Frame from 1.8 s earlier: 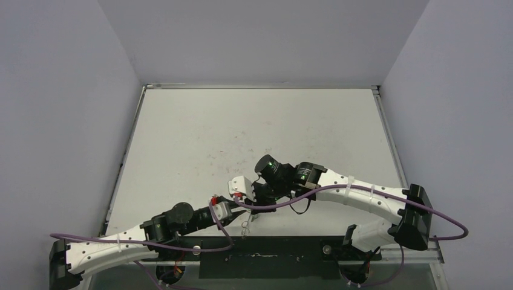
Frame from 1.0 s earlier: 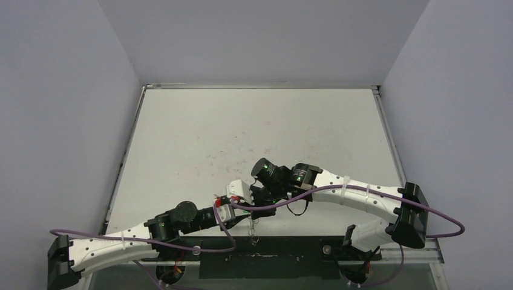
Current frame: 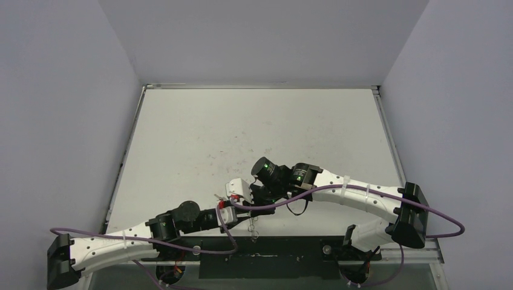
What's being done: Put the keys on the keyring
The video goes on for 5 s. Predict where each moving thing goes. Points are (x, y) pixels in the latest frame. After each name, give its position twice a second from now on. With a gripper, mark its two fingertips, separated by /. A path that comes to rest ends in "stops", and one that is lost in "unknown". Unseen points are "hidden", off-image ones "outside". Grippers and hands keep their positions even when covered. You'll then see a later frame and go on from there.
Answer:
robot's left gripper: (249, 210)/(250, 216) (249, 210)/(250, 214) (250, 212)/(250, 215) (250, 211)/(251, 213) (250, 210)/(251, 212) (250, 208)/(251, 210) (251, 208)/(251, 210) (250, 207)/(251, 209) (244, 198)/(247, 208) (246, 202)/(249, 210) (250, 203)/(252, 209)
robot's right gripper: (251, 215)/(251, 213) (251, 215)/(251, 213) (251, 215)/(251, 213) (251, 215)/(251, 213) (250, 217)/(249, 202) (258, 214)/(256, 200) (253, 209)/(252, 202) (251, 208)/(251, 206) stops

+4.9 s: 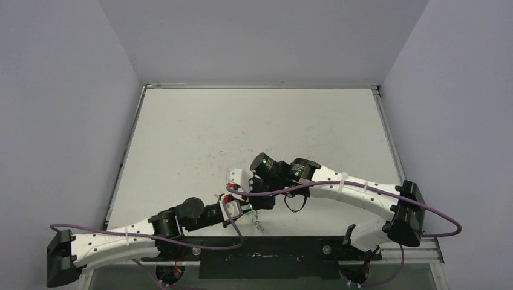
robot's right gripper: (253, 209)/(253, 207) (255, 209)/(255, 207) (253, 209)/(253, 207) (252, 206)/(252, 204) (251, 210)/(251, 208) (251, 212)/(251, 210) (249, 213)/(249, 205) (254, 209)/(254, 196) (252, 210)/(251, 195) (251, 209)/(250, 206) (250, 211)/(250, 209)

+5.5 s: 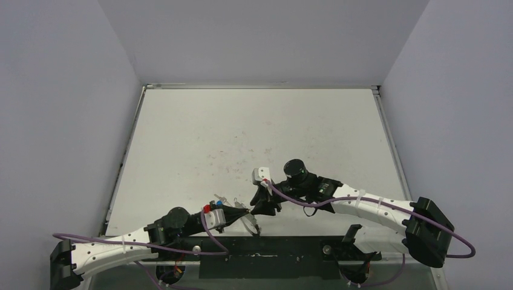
key with green tag: (240, 208) (240, 209) (249, 211) (252, 213) (248, 214) (246, 214) (247, 213) (243, 212) (246, 208) (240, 207) (238, 208)
key with blue tag: hidden hidden hidden hidden hidden hidden hidden hidden (244, 203) (231, 208) (228, 210)
robot's right gripper: (250, 213)/(250, 205) (249, 212)/(249, 210) (248, 210)/(248, 207) (247, 211)/(247, 209) (245, 211)/(245, 209) (245, 211)/(245, 209) (245, 210)/(245, 208) (244, 210)/(244, 208) (250, 216)/(251, 195) (252, 206)/(260, 180) (252, 215)/(260, 190)

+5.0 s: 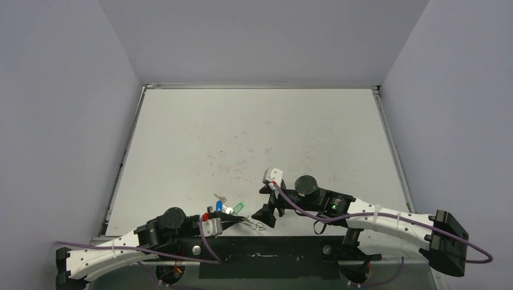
key with green tag: (238, 208) (238, 208) (243, 205) (245, 203) (242, 205) (244, 207) (245, 209) hidden (267, 207) (269, 210) (271, 211)
key with blue tag: (228, 210) (228, 210) hidden hidden (231, 205) (232, 206) (233, 206) (234, 206) hidden (261, 216) (261, 216)
robot's left gripper: (243, 217)/(244, 219) (241, 215)/(242, 217) (241, 208)/(242, 210) (237, 207)/(238, 208) (239, 209)/(239, 211) (239, 210)/(240, 212) (238, 209)/(239, 210) (237, 206)/(238, 210) (231, 202)/(235, 211) (234, 201)/(237, 211) (241, 202)/(243, 210)
robot's right gripper: (252, 216)/(259, 191) (247, 213)/(250, 198) (245, 219)/(246, 215) (244, 231)/(245, 222) (251, 204)/(254, 190) (244, 216)/(243, 202) (239, 212)/(239, 209) (239, 210)/(239, 208) (240, 206)/(240, 203) (244, 212)/(243, 210) (244, 214)/(244, 212)

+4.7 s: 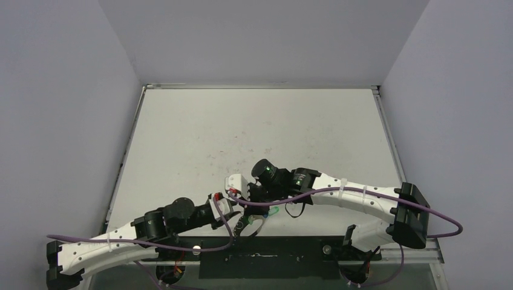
key with green tag: (271, 211) (271, 211) (271, 211) (271, 211) (272, 211) (255, 211) (249, 211) stops
robot's left gripper: (237, 203)/(240, 211) (241, 203)/(243, 210) (241, 207)/(242, 212) (241, 210)/(242, 213) (244, 210)/(244, 212) (243, 209)/(244, 211) (243, 209)/(244, 211) (243, 209)/(244, 211) (243, 209)/(244, 211) (244, 212)/(244, 214) (245, 215)/(245, 217)
robot's right gripper: (244, 214)/(244, 212) (244, 214)/(244, 212) (243, 214)/(243, 212) (243, 214)/(243, 212) (245, 215)/(244, 212) (244, 213)/(244, 197) (248, 208)/(248, 203) (249, 212)/(249, 210) (251, 216)/(251, 215) (255, 216)/(256, 198) (254, 217)/(253, 209)

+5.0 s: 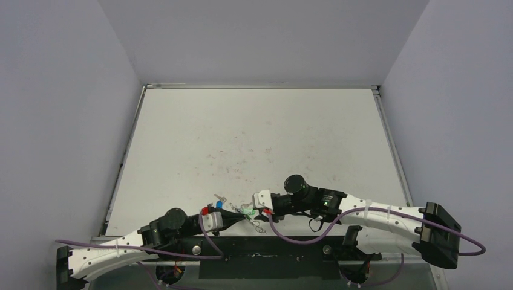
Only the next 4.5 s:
key with green tag: (251, 211) (249, 211) (246, 211) (248, 212) (249, 212) (247, 212) (246, 211) (247, 210) (256, 208) (264, 207)
robot's left gripper: (245, 215)/(245, 217) (246, 215)/(246, 217) (246, 215)/(246, 217) (246, 214)/(246, 216) (246, 214)/(246, 216) (245, 215)/(246, 217) (245, 215)/(246, 218) (245, 215)/(245, 217) (240, 203)/(243, 212) (235, 201)/(238, 209)
robot's right gripper: (254, 218)/(253, 209) (250, 217)/(249, 207) (248, 214)/(247, 212) (247, 213)/(247, 211) (251, 219)/(251, 212) (251, 216)/(251, 201) (247, 218)/(245, 208) (245, 216)/(244, 213) (246, 209)/(246, 207) (247, 209)/(247, 207)

